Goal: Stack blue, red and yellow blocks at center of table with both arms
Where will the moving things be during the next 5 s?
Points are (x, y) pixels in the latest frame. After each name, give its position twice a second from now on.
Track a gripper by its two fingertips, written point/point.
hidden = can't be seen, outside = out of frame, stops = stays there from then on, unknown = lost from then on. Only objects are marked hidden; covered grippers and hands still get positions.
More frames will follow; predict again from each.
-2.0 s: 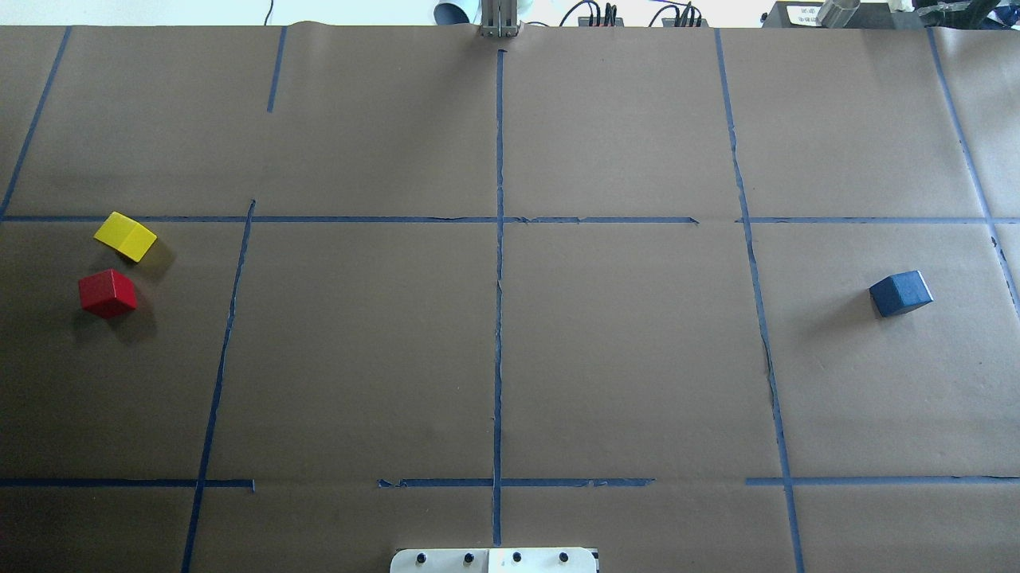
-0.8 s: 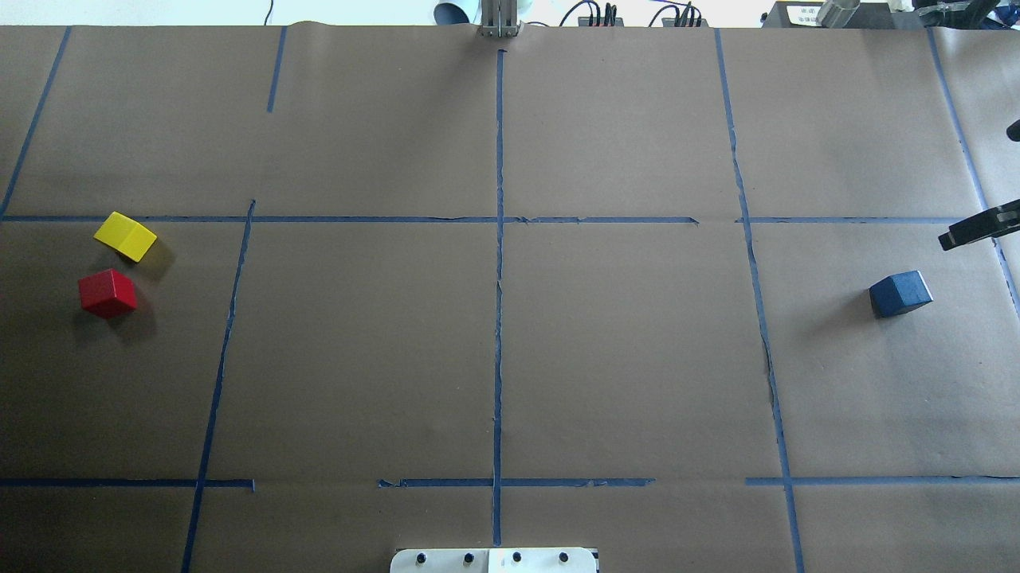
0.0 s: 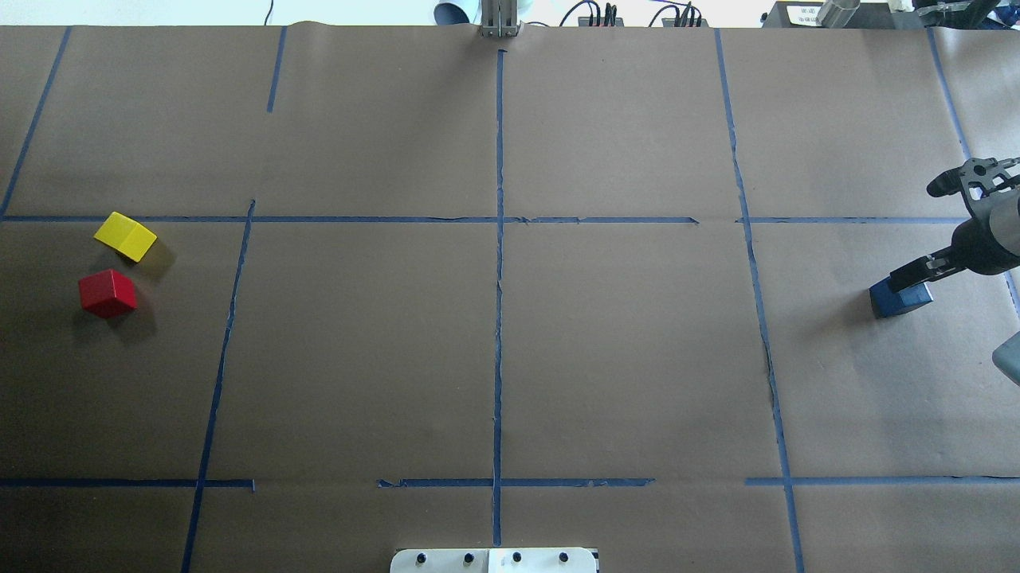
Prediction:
blue block: (900, 293) (900, 293) (808, 272) (716, 251) (537, 267) (484, 286) stops
robot's right gripper: (895, 288)/(947, 272) (891, 305)/(937, 291) (863, 285)/(893, 278) (698, 256)/(730, 255) (531, 267)/(565, 271) (472, 287)/(506, 292) (469, 287)/(516, 292) (483, 233)/(543, 240) (650, 152)/(709, 149) (901, 155)/(954, 139) outside

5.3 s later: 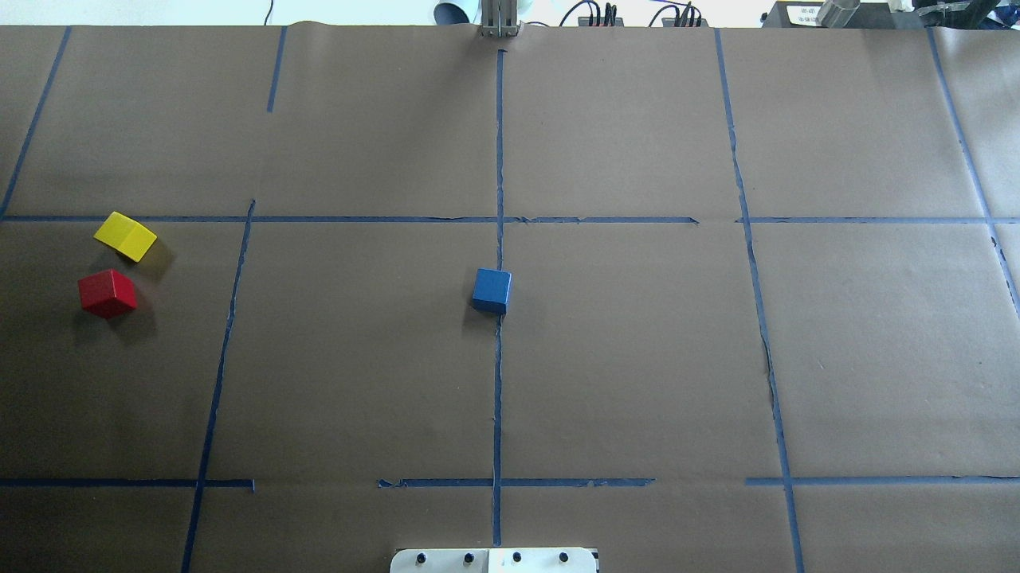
red block: (107, 293) (107, 293) (107, 293) (107, 293) (104, 294) (175, 292) (284, 289) (394, 286) (428, 286) (463, 286) (486, 286)
robot's left gripper: outside (11, 267)/(79, 250) (55, 281)/(117, 263) (73, 294)/(133, 278) (81, 303)/(130, 290) (111, 294)/(146, 286) (225, 292)/(262, 287) (376, 286)/(415, 287) (459, 271)/(496, 272) (472, 284)/(508, 287) (472, 286)/(507, 291)

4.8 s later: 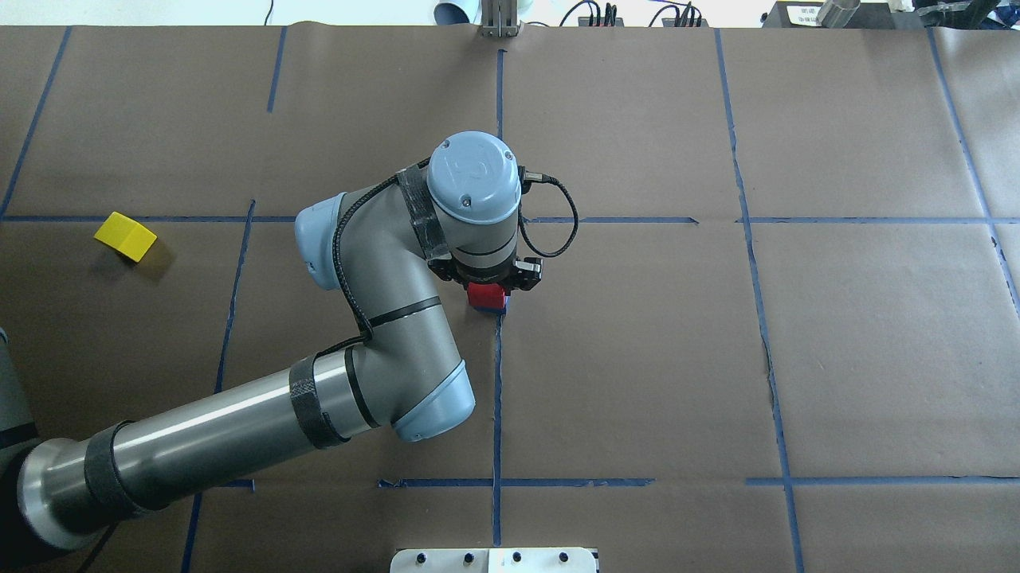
robot's left gripper: (472, 286)/(508, 291) (472, 286)/(507, 291) (471, 284)/(506, 289) (473, 280)/(508, 285) (475, 279)/(511, 285) (463, 270)/(522, 279) (415, 216)/(476, 224) (212, 163)/(267, 182) (59, 178)/(108, 201) (53, 187)/(100, 209) (74, 195)/(122, 213)

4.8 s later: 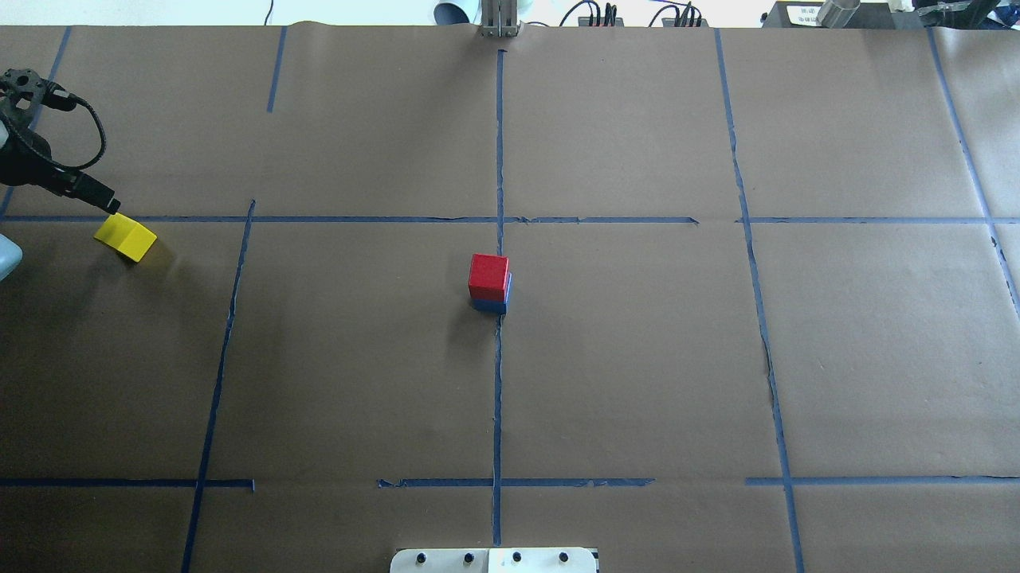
yellow block: (124, 236) (124, 236) (124, 236) (145, 230) (185, 201) (300, 196) (453, 229) (482, 245) (489, 253) (484, 255) (480, 256)
robot's left gripper: (68, 192)/(116, 210) (90, 207)/(137, 225) (105, 227)/(150, 246) (131, 239)/(161, 252) (174, 207)/(203, 217) (289, 203)/(325, 208) (436, 236)/(474, 236) (476, 255)/(514, 256) (473, 259)/(511, 260) (468, 260)/(506, 261) (465, 262)/(503, 263)

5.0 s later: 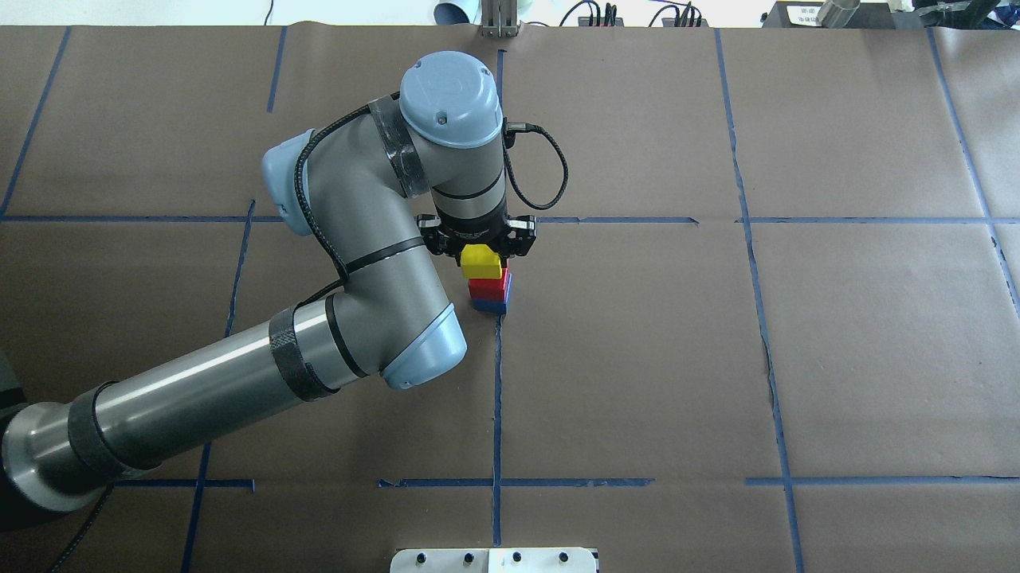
robot's left gripper: (465, 262)/(503, 263) (464, 265)/(502, 266) (467, 270)/(505, 271) (468, 273)/(510, 275) (454, 263)/(518, 265) (358, 233)/(425, 242) (93, 165)/(153, 189) outside outside outside outside

